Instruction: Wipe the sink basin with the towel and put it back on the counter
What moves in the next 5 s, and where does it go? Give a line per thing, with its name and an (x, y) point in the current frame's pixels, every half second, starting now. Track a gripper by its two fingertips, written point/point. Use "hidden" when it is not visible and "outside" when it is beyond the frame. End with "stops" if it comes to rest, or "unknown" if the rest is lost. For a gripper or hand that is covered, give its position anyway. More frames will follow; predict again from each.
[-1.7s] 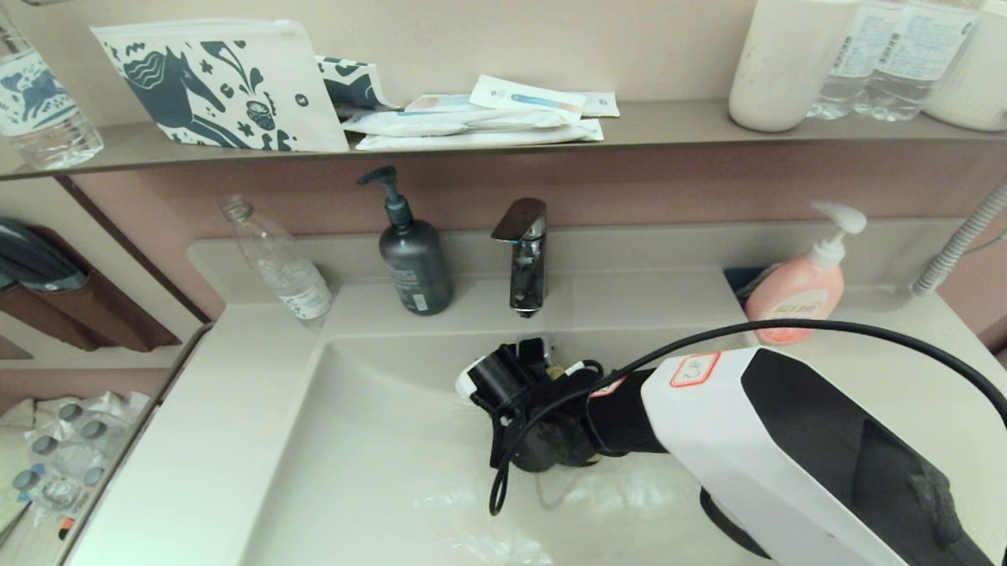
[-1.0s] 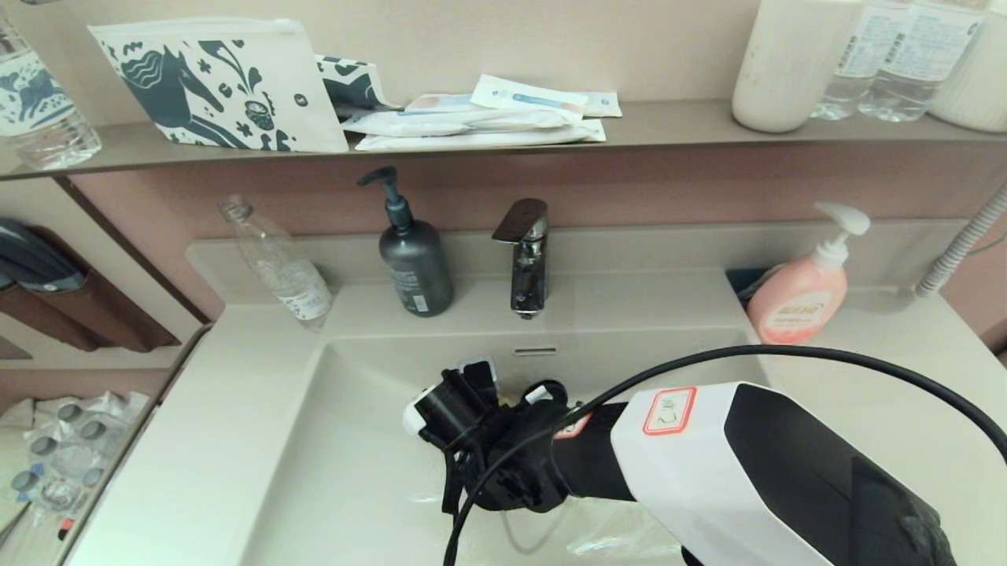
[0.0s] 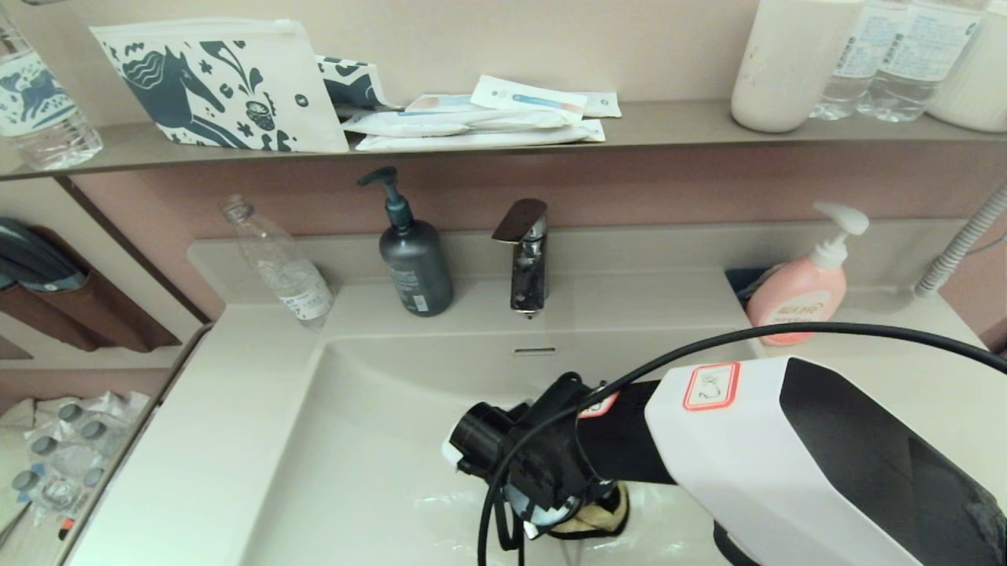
yellow towel with black trim: (576, 497) (603, 486) (609, 476) (555, 470) (543, 469) (549, 451) (561, 429) (601, 415) (691, 393) (789, 387) (852, 392)
robot's right gripper: (566, 489)/(573, 484) (646, 453)/(653, 450) (608, 441)/(616, 438) (551, 429)/(559, 426) (545, 434)/(553, 432) (563, 409)/(572, 406) (569, 386)/(579, 384) (601, 383)/(611, 381) (703, 362)/(714, 362) (804, 350)/(816, 351) (863, 358)/(875, 360)

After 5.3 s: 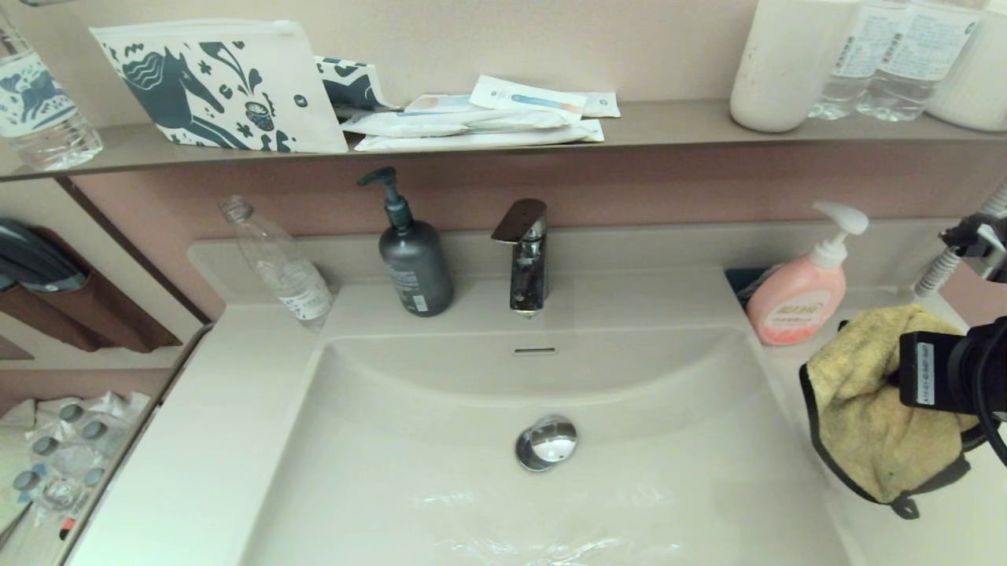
yellow towel with black trim: (886, 404) (942, 419) (957, 404) (926, 392) (895, 379) (877, 393) (864, 439) (862, 444) (846, 411) (837, 415) (846, 433)
robot's right gripper: (899, 371)/(912, 373) (968, 390)/(982, 392) (977, 379)/(990, 381) (936, 362)/(946, 364) (902, 355)/(911, 356) (887, 370)/(896, 371) (878, 441)/(888, 442) (870, 459)/(879, 460) (846, 410)/(854, 412) (814, 425)/(823, 427) (845, 500)/(854, 501)

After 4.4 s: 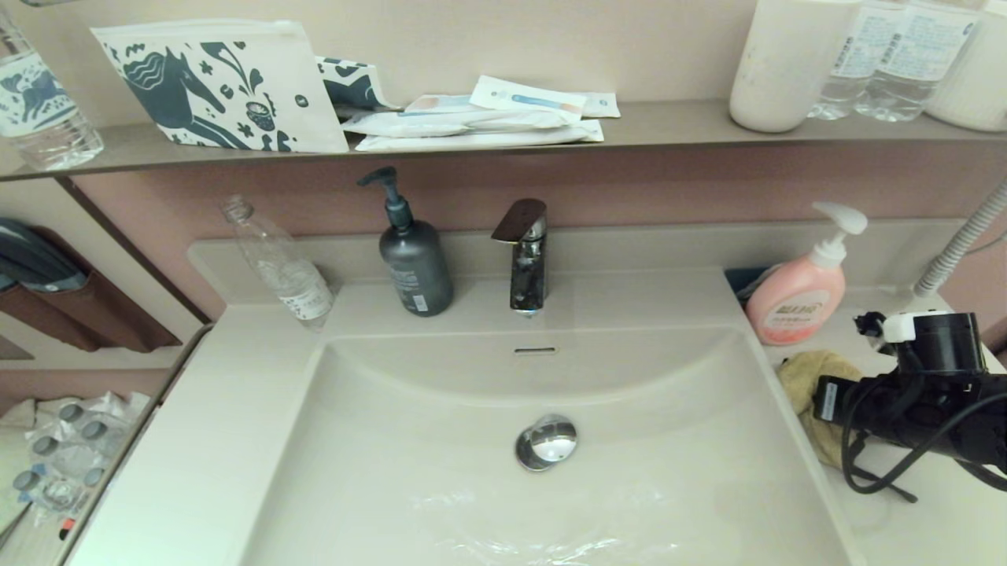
yellow towel with black trim: (836, 412) (844, 429) (852, 447) (855, 452) (836, 410) (819, 385) (831, 392) (861, 397) (890, 387) (907, 373) (926, 352)
robot's right gripper: (819, 413)/(828, 415) (835, 482)/(844, 484) (859, 514)/(869, 516) (822, 441)/(831, 443) (800, 403)/(808, 405) (787, 383)/(795, 385) (806, 410)/(814, 412) (871, 407)/(879, 409) (901, 385)/(910, 387) (926, 373)/(936, 376) (957, 333)/(968, 335)

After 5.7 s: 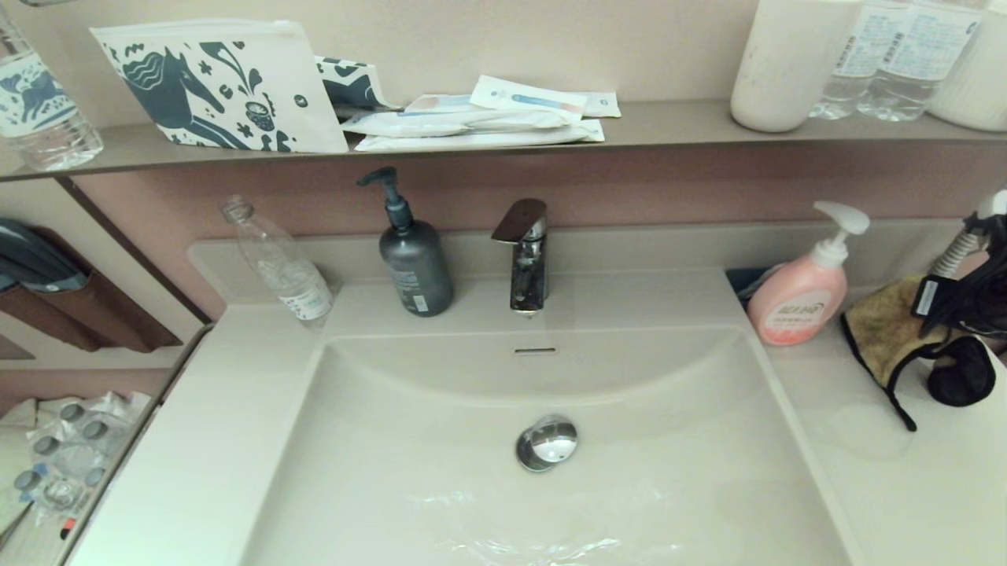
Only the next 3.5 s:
robot's right gripper: (930, 310)/(964, 319) (930, 330)/outside (993, 367)/outside outside outside outside outside outside

